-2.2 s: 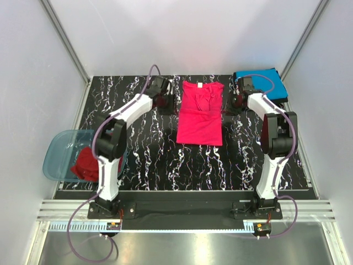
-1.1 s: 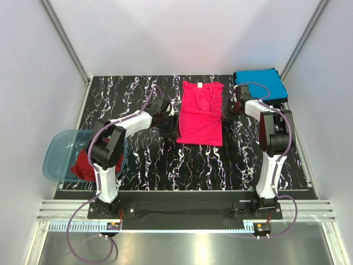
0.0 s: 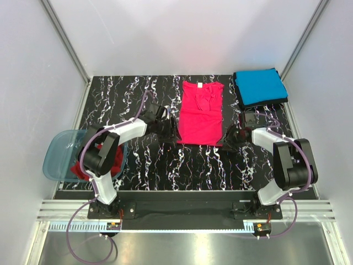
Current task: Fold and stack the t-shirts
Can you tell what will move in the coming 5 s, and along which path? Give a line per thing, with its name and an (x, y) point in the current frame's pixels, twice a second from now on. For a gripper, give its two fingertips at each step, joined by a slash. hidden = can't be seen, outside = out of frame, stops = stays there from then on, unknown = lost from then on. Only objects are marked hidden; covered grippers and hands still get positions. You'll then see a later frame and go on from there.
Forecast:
pink t-shirt: (201, 114) (201, 115) (202, 117) (202, 124) (202, 127) (202, 122) (203, 119) (203, 116) stops
robot's left gripper: (172, 141)/(181, 139) (175, 143)/(182, 140) (179, 140)/(179, 140) (178, 146)/(178, 146) (180, 138)/(180, 138) (184, 101)/(184, 101) (189, 96)/(190, 96) (179, 93)/(184, 92) (193, 100)/(198, 99) (184, 90)/(189, 89) (177, 102)/(184, 101)
robot's right gripper: (218, 144)/(223, 148) (218, 143)/(222, 147) (223, 145)/(223, 145) (228, 149)/(228, 149) (228, 142)/(228, 142) (225, 107)/(225, 107) (225, 102)/(225, 102) (226, 97)/(231, 100) (222, 106)/(224, 107) (225, 100)/(228, 102) (225, 111)/(231, 115)

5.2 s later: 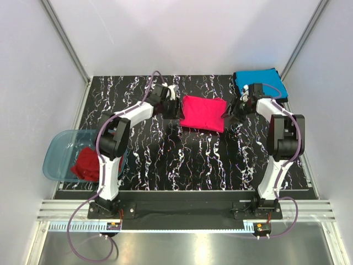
pink t-shirt: (204, 114) (201, 117) (198, 122) (195, 126) (195, 126) (195, 126) (194, 126) (201, 120) (220, 110) (237, 101) (249, 93)
robot's left gripper: (177, 118)/(184, 118) (182, 123)/(182, 123) (174, 127)/(174, 127) (166, 119)/(174, 120) (168, 121)/(176, 122) (173, 126)/(180, 127) (172, 125)/(179, 125) (171, 124)/(178, 124) (173, 123)/(179, 124) stops
robot's right gripper: (222, 118)/(228, 122) (218, 128)/(222, 130) (215, 140)/(215, 140) (216, 132)/(224, 136) (216, 114)/(225, 118) (211, 118)/(220, 119) (213, 124)/(215, 124) (219, 116)/(219, 116) (235, 100)/(235, 100) (252, 89)/(252, 89) (265, 70)/(265, 70)

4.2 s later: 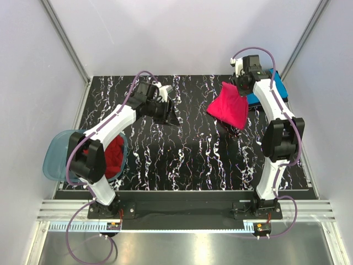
pink t-shirt: (229, 107) (241, 98) (253, 90) (256, 88) (257, 87) stops
robot's left gripper: (173, 124)/(179, 124) (173, 124)/(180, 124) (174, 124)/(180, 124) (174, 124)/(180, 124) (174, 124)/(181, 124) (174, 124)/(181, 125) (174, 125)/(181, 125) (174, 125)/(181, 125) (173, 123)/(180, 124) (151, 103)/(167, 107) (144, 119)/(159, 123)
robot's right gripper: (243, 94)/(243, 94) (259, 80)/(259, 80) (268, 71)/(268, 71) (273, 70)/(273, 70) (272, 68)/(272, 68) (271, 69)/(271, 69) (272, 68)/(272, 68) (269, 68)/(278, 60) (273, 58)/(291, 52) (218, 71)/(238, 73) (220, 117)/(235, 123)

